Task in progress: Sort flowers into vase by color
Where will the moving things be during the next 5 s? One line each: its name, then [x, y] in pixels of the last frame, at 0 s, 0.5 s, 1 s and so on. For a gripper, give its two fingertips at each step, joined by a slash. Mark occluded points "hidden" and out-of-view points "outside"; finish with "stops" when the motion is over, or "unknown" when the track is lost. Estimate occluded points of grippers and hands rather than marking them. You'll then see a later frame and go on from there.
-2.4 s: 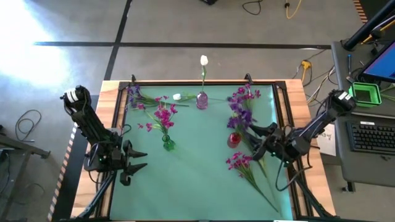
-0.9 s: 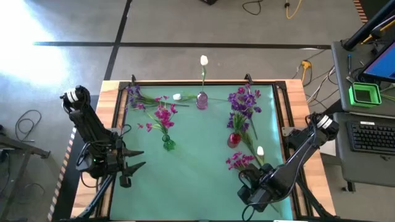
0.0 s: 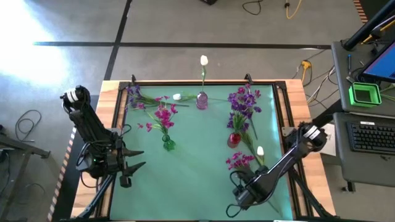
magenta flower bunch: [248, 175] [248, 175] [249, 175] [249, 175] [244, 178] [228, 172] [202, 156] [186, 135] [184, 124] [178, 121] [172, 123]
robot's right gripper: [244, 187]/[255, 179] [242, 186]/[252, 177] [246, 183]/[257, 175] [246, 182]/[254, 175] [246, 181]/[246, 180] [227, 175]/[227, 175] [189, 166]/[189, 165] [179, 140]/[179, 140] [177, 127]/[177, 126] [173, 122]/[173, 122] [169, 126]/[169, 125]

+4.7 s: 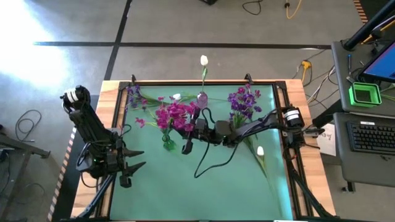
magenta flower bunch: [175, 121] [171, 124] [170, 123] [169, 126] stops
robot's right gripper: [171, 124]/[171, 123] [168, 127]/[168, 127] [166, 130]/[167, 127] [165, 136]/[168, 127] [167, 142]/[170, 130] [173, 142]/[177, 129] [183, 140]/[186, 127] [195, 136]/[200, 123] [220, 110]/[230, 99] [237, 83]/[247, 77] [260, 94]/[268, 91]

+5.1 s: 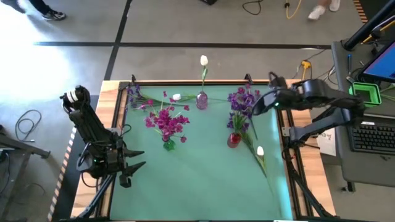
white tulip: [265, 171] [265, 171] [265, 171] [265, 171] [265, 171] [265, 171] [265, 171] [264, 172] [259, 175] [252, 181] [232, 185]
purple flower bunch: [242, 110] [233, 117] [233, 116] [239, 112] [250, 122] [252, 125] [254, 127] stops
robot's left gripper: [144, 153]/[145, 162] [144, 153]/[145, 162] [144, 153]/[145, 162] [144, 153]/[145, 162] [144, 153]/[146, 162] [144, 153]/[146, 162] [144, 153]/[145, 162] [144, 154]/[145, 162] [144, 154]/[145, 162] [146, 167]/[144, 177] [149, 174]/[147, 185]
robot's right gripper: [260, 102]/[268, 99] [266, 121]/[274, 118] [270, 139]/[279, 136] [268, 158]/[276, 155] [271, 172]/[279, 168] [269, 178]/[276, 173] [268, 181]/[275, 176] [268, 179]/[271, 177] [265, 180]/[265, 180] [260, 187]/[260, 187] [231, 190]/[231, 189]

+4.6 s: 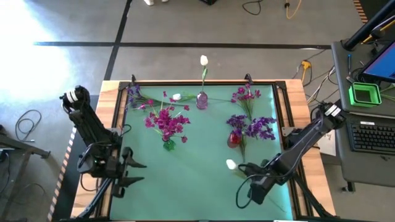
white tulip: [251, 182] [227, 185] [204, 189] [186, 190] [179, 183] [179, 184] [181, 184] [181, 181] [181, 178] [180, 148] [194, 84]
robot's left gripper: [146, 168]/[144, 178] [152, 175]/[150, 186] [168, 186]/[166, 198] [180, 180]/[179, 191] [181, 181]/[180, 188] [181, 177]/[181, 177] [181, 178]/[181, 178] [181, 178]/[181, 178] [181, 178]/[181, 178] [180, 171]/[180, 180] [180, 170]/[180, 180]
robot's right gripper: [255, 188]/[255, 188] [226, 188]/[226, 188] [198, 187]/[198, 187] [182, 188]/[182, 188] [176, 181]/[176, 181] [176, 181]/[176, 181] [176, 181]/[176, 181] [176, 185]/[175, 176] [175, 178]/[175, 177] [177, 146]/[177, 146] [193, 85]/[193, 85]

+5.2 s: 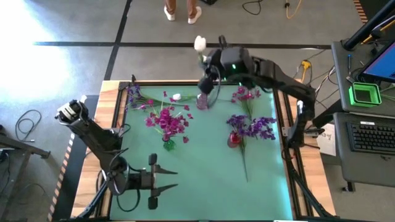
white tulip: [201, 64] [201, 68] [206, 69] [208, 70] [207, 71] [205, 78] stops
robot's left gripper: [177, 175]/[177, 185] [165, 181]/[164, 191] [163, 179]/[163, 190] [163, 179]/[164, 189] [163, 178]/[164, 189] [163, 178]/[164, 189] [163, 178]/[164, 189] [164, 178]/[164, 188] [162, 178]/[163, 189] [160, 171]/[160, 181] [161, 171]/[162, 181]
robot's right gripper: [200, 66]/[200, 66] [197, 69]/[197, 69] [207, 67]/[207, 67] [206, 69]/[207, 68] [205, 71]/[205, 70] [203, 74]/[206, 71] [205, 76]/[212, 70] [211, 75]/[219, 67] [211, 86]/[217, 77] [218, 93]/[223, 84] [254, 88]/[263, 84]

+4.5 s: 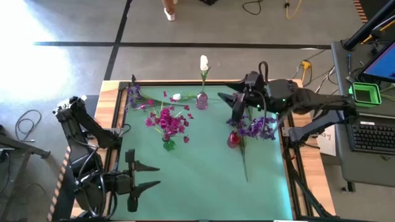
robot's right gripper: [218, 93]/[223, 84] [254, 88]/[263, 84] [264, 98]/[273, 95] [275, 100]/[281, 100] [273, 120]/[275, 120] [275, 124]/[276, 124] [277, 127]/[279, 127] [269, 132]/[270, 132] [269, 131]/[270, 131] [269, 131]/[270, 130] [269, 136]/[270, 135]

